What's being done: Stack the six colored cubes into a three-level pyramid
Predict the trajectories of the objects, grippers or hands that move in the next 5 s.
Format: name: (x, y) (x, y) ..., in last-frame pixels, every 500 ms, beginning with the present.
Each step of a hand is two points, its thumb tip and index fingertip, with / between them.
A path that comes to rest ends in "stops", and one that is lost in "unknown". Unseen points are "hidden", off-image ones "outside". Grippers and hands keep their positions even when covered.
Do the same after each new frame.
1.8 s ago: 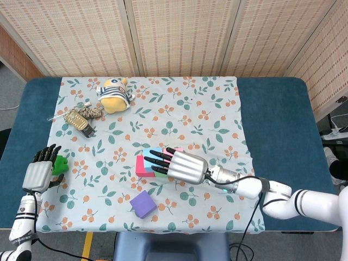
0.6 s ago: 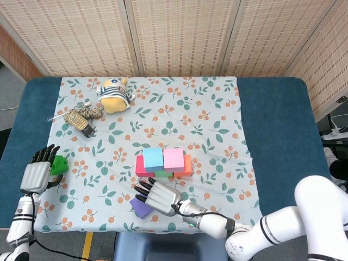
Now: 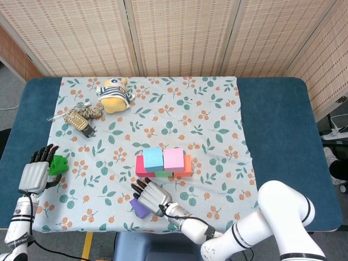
purple cube: (143, 204) (140, 208) (129, 201) (130, 171) (147, 161) (154, 157) stops
right robot hand: (147, 209)/(133, 195) (145, 212)/(129, 196) (136, 204)/(117, 191) (139, 175)/(119, 164) (155, 163)/(133, 154) (163, 155)/(138, 143) (168, 155)/(138, 133) (166, 162)/(153, 121) (151, 181)/(136, 144) (157, 177)/(145, 141) (160, 172)/(151, 139)

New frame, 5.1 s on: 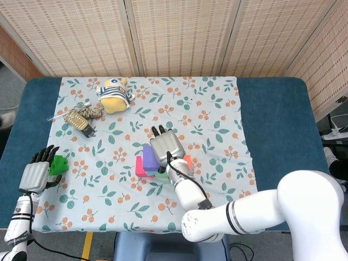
purple cube: (154, 158) (153, 156) (157, 150) (162, 153) (165, 156) (164, 148) (164, 149) (165, 150) (161, 151) (162, 154) (162, 155)
right robot hand: (159, 172)/(151, 139) (162, 167)/(149, 136) (167, 161)/(155, 129) (172, 164)/(160, 131) (174, 166)/(163, 133) (173, 163)/(157, 129) (172, 163)/(154, 128) (173, 163)/(157, 132) (169, 163)/(155, 133) (170, 166)/(156, 136) (171, 168)/(156, 138)

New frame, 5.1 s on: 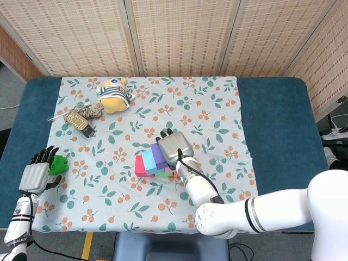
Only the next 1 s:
left robot hand: (60, 176)/(58, 147) (60, 176)/(58, 147) (57, 171)/(52, 142)
right robot hand: (171, 169)/(157, 138) (170, 165)/(152, 132) (190, 158)/(169, 126)

